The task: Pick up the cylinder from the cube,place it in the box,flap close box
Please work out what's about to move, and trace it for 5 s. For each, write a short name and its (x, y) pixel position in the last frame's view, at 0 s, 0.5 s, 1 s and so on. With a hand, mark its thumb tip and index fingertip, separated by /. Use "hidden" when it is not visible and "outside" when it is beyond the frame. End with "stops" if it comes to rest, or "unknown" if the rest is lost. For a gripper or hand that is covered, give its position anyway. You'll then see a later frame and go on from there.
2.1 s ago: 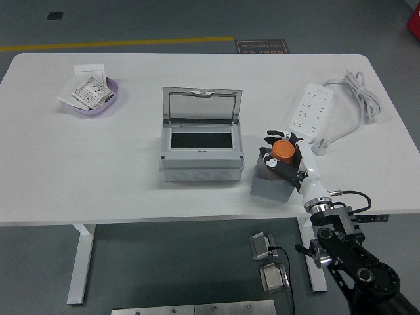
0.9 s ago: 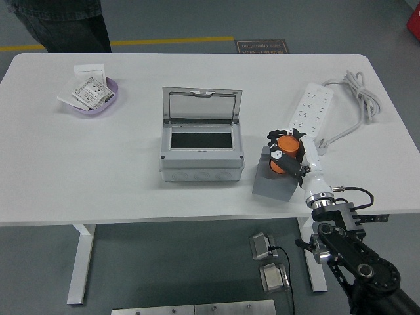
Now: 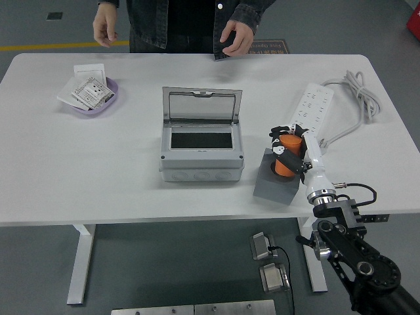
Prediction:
orange cylinder: (288, 156) (285, 125) (247, 117) (223, 122) (209, 121) (210, 127) (210, 133) (211, 136) (211, 137) (213, 144) (212, 143)
white and black robot hand: (275, 140)/(270, 135) (266, 117)/(262, 106) (227, 114)/(222, 102) (204, 121)/(199, 110) (192, 123)/(185, 113) (193, 129)/(186, 118) (193, 135)/(186, 126) (194, 138)/(186, 129) (192, 140)/(184, 130) (178, 140)/(181, 120) (170, 146)/(175, 120)
human hand on the left: (114, 41)/(108, 47) (125, 36)/(125, 41) (114, 44)/(114, 49) (116, 45)/(116, 50) (115, 43)/(115, 48) (115, 43)/(115, 48) (114, 43)/(114, 48) (115, 43)/(115, 48) (115, 45)/(115, 50) stops
human hand on the right: (222, 41)/(224, 51) (192, 85)/(194, 104) (193, 92)/(195, 116) stops

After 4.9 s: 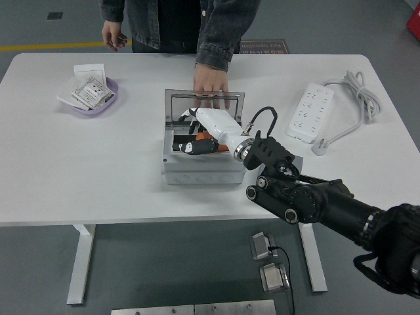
transparent box flap: (204, 108) (204, 108) (204, 108) (204, 108) (204, 108) (204, 108) (204, 112) (203, 125) (201, 144) stops
white and black robot hand: (173, 146)/(178, 121) (155, 146)/(161, 117) (170, 94)/(179, 65) (190, 74)/(202, 49) (196, 91)/(209, 68) (194, 109)/(203, 84) (190, 122)/(198, 95) (184, 140)/(191, 110) (187, 149)/(193, 121) (206, 134)/(214, 107) (253, 113)/(266, 89)
human hand on the left: (116, 47)/(116, 51) (117, 47)/(117, 52) (117, 48)/(117, 53) (117, 48)/(117, 53) (117, 48)/(117, 53) (116, 47)/(117, 53) (116, 47)/(117, 52) (112, 48)/(114, 52) (95, 41)/(96, 47) (84, 21)/(85, 26) outside
human hand on the right: (195, 94)/(196, 118) (195, 94)/(196, 118) (195, 94)/(196, 119) (195, 94)/(196, 119) (195, 94)/(197, 119) (195, 94)/(196, 119) (195, 95)/(196, 119) (193, 94)/(196, 117) (190, 96)/(196, 117) (186, 98)/(196, 119) outside

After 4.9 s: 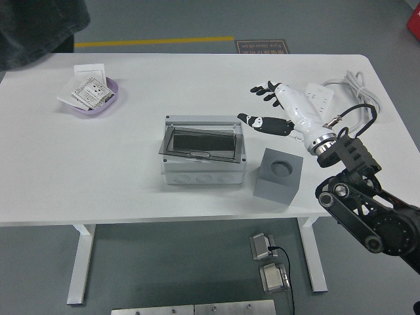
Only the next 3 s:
white and black robot hand: (239, 116)/(251, 91) (311, 99)/(326, 84) (343, 132)/(359, 118) (323, 161)/(358, 122) (310, 173)/(343, 138) (306, 172)/(339, 135) (312, 150)/(352, 109)

